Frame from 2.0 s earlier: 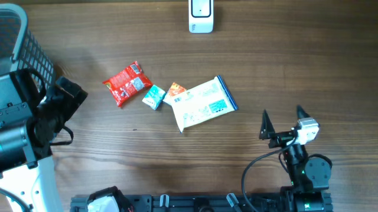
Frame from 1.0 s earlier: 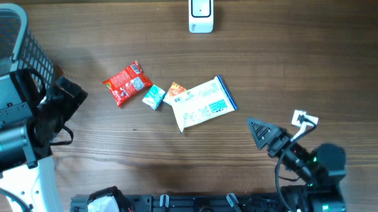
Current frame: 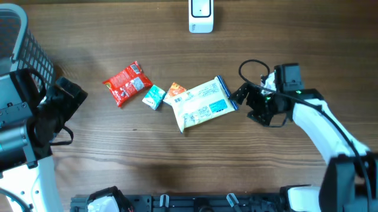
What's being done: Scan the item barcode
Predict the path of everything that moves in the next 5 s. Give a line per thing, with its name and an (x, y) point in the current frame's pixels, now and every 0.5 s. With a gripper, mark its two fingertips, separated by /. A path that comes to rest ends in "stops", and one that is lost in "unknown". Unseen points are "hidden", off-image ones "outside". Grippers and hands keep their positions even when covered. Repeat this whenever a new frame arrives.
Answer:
robot's left gripper: (56, 117)/(78, 88) (56, 117)/(78, 88) (56, 117)/(78, 88) (53, 110)/(75, 81) (103, 86)/(125, 66) (147, 90)/(168, 76) (168, 100)/(188, 87) (176, 104)/(192, 95) (192, 115)/(205, 111) (182, 111)/(197, 105) (175, 116)/(191, 111)
robot's right gripper: (230, 99)/(247, 114) (217, 97)/(231, 114) (208, 100)/(223, 118) (208, 99)/(223, 117) (208, 98)/(223, 116) (208, 98)/(223, 116) (208, 98)/(223, 116) (208, 98)/(223, 116) (208, 100)/(223, 116) (220, 96)/(234, 113) (206, 98)/(222, 114)

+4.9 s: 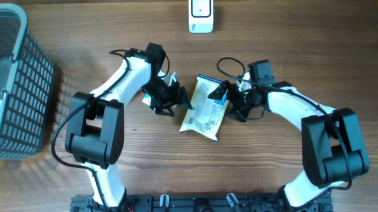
white snack bag with blue edges: (206, 107) (201, 107) (197, 107) (190, 108) (187, 112) (194, 114) (198, 110) (196, 104) (195, 106) (196, 108) (198, 108)
orange tissue pack: (174, 96) (174, 94) (170, 94) (162, 97) hidden hidden hidden (156, 103) stops
teal tissue pack: (154, 97) (154, 97) (152, 98) (146, 101) (140, 104) stops
robot's left gripper: (176, 115)/(191, 109) (172, 125)/(187, 120) (173, 128)/(186, 123) (174, 128)/(186, 124) (174, 129)/(184, 125) (173, 123)/(184, 118) (178, 109)/(190, 102) (180, 103)/(189, 96) (185, 98)/(186, 98) (187, 101)/(187, 101) (187, 101)/(187, 100)
robot's right gripper: (208, 98)/(224, 114) (206, 100)/(218, 112) (208, 105)/(212, 109) (186, 99)/(201, 110) (193, 110)/(194, 111) (210, 110)/(211, 110) (204, 103)/(204, 103) (201, 97)/(201, 98) (198, 94)/(204, 101) (194, 89)/(204, 94) (191, 87)/(198, 96)

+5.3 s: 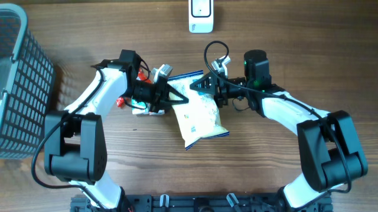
white snack bag with blue edges: (198, 109) (197, 109) (195, 108) (192, 107) (191, 103) (191, 89) (194, 73) (210, 69) (220, 74) (211, 82) (210, 88)
robot's left gripper: (187, 101)/(187, 101) (187, 101)/(187, 101) (182, 99)/(182, 99) (181, 99)/(181, 99) (176, 107)/(185, 91) (151, 98)/(166, 84) (128, 99)/(150, 85) (124, 98)/(147, 85) stops
robot's right gripper: (191, 88)/(195, 98) (185, 96)/(188, 103) (186, 101)/(191, 110) (186, 101)/(190, 107) (187, 102)/(188, 102) (188, 90)/(189, 90) (196, 69)/(197, 68) (200, 63)/(201, 63) (218, 79)/(218, 79) (210, 81)/(210, 81) (213, 86)/(215, 88)

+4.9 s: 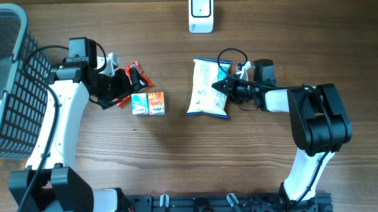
white snack bag with blue edges: (210, 88) (210, 87) (210, 87) (209, 88) (209, 88) (209, 90) (209, 91) (209, 92) (209, 92) (206, 93) (204, 95)
robot's left gripper: (124, 98)/(147, 85) (124, 98)/(147, 85) (124, 98)/(147, 85) (124, 98)/(147, 85) (124, 98)/(147, 85) (124, 98)/(147, 85) (124, 98)/(147, 85) (124, 98)/(147, 85) (124, 98)/(147, 85) (123, 92)/(146, 79) (160, 83)/(173, 78)
robot's right gripper: (213, 87)/(215, 89) (217, 80)/(225, 87) (234, 77)/(234, 77) (206, 99)/(206, 99) (204, 97)/(204, 97) (210, 114)/(210, 114) (210, 86)/(225, 89) (215, 72)/(233, 75) (210, 79)/(226, 84) (205, 86)/(216, 91) (205, 86)/(216, 91)

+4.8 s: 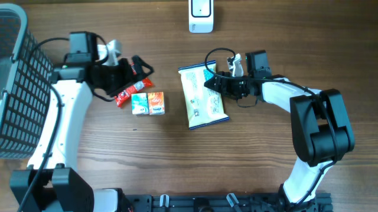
white snack bag with blue edges: (204, 95) (204, 95) (204, 95) (204, 95) (203, 95) (201, 96) (199, 98) (198, 99) (196, 100) (198, 94) (216, 62)
robot's left gripper: (132, 83)/(153, 71) (188, 86)/(188, 86) (181, 96)/(181, 96) (185, 97)/(185, 97) (187, 97)/(187, 97) (183, 97)/(183, 97) (182, 97)/(182, 97) (182, 97)/(182, 97) (183, 98)/(183, 98) (182, 97)/(182, 97) (158, 88)/(158, 88)
robot's right gripper: (205, 86)/(216, 91) (205, 86)/(216, 91) (205, 86)/(216, 91) (206, 86)/(216, 91) (205, 86)/(216, 92) (201, 90)/(212, 97) (201, 94)/(210, 102) (201, 96)/(207, 103) (197, 102)/(200, 105) (201, 99)/(201, 100) (209, 67)/(210, 67)

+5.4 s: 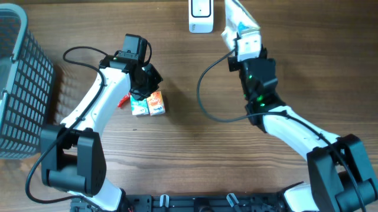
white snack bag with blue edges: (239, 24) (221, 29) (210, 6) (206, 2) (221, 2) (315, 17) (376, 51) (371, 57) hidden hidden (371, 57)
robot's left gripper: (156, 88)/(156, 88) (156, 88)/(156, 88) (155, 90)/(155, 90) (155, 90)/(155, 90) (154, 90)/(155, 90) (154, 90)/(155, 90) (154, 90)/(155, 90) (154, 91)/(155, 90) (154, 91)/(155, 89) (139, 99)/(152, 90) (126, 102)/(137, 94)
robot's right gripper: (240, 32)/(241, 31) (225, 29)/(225, 28) outside (202, 1)/(203, 0) outside (349, 19)/(351, 19) (376, 51)/outside (343, 49)/(367, 47) (313, 19)/(342, 27) (265, 37)/(284, 52) (201, 72)/(221, 77)

